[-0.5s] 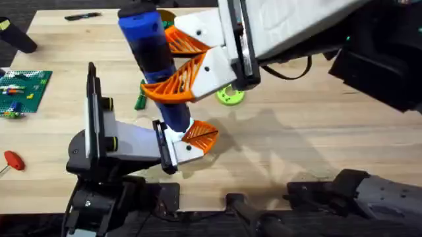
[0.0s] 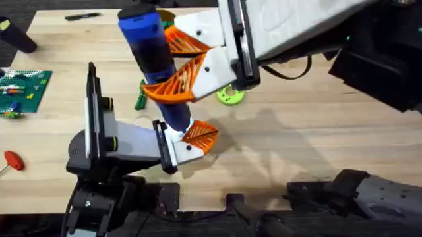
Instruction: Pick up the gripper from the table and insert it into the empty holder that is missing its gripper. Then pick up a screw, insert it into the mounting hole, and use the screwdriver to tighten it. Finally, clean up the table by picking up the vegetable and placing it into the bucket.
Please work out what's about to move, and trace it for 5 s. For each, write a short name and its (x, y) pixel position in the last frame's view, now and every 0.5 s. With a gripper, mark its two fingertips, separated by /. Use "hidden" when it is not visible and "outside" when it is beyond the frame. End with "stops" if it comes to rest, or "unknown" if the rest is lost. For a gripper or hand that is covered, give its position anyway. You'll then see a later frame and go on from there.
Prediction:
blue electric screwdriver: (156, 68) (156, 69) (156, 70) (154, 71) (151, 69) (176, 31) (224, 30) (266, 52) hidden (266, 48) (266, 48)
robot's left gripper: (216, 132)/(216, 132) (216, 132)/(216, 132) (216, 132)/(216, 132) (216, 131)/(216, 131) (215, 130)/(215, 130) (215, 130)/(215, 130) (215, 130)/(215, 130) (215, 130)/(215, 130) (215, 130)/(215, 130) (213, 125)/(217, 135) (201, 104)/(220, 136)
robot's right gripper: (146, 63)/(146, 63) (147, 65)/(147, 65) (146, 64)/(146, 64) (144, 65)/(144, 65) (141, 61)/(141, 61) outside (221, 12)/(221, 12) (256, 39)/(256, 39) (262, 55)/(258, 42) (263, 62)/(268, 32) (274, 25)/(310, 3)

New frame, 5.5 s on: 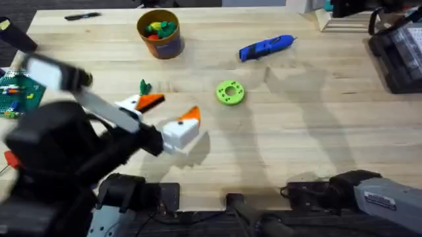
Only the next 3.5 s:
green toy vegetable bundle: (142, 95) (142, 95) (142, 95) (143, 89) (144, 75) (145, 61) (146, 47) (147, 33)
brown bucket: (160, 34) (160, 34) (160, 34) (160, 34) (158, 33) (156, 32) (154, 31) (152, 31)
robot's left gripper: (164, 98)/(195, 109) (135, 77)/(171, 83) (117, 88)/(151, 92) (119, 94)/(149, 96) (141, 96)/(141, 96) (134, 0)/(134, 0) outside (136, 14)/(136, 14)
robot's right gripper: outside (295, 2)/outside (297, 45)/(336, 37) (302, 59)/(339, 56) stops

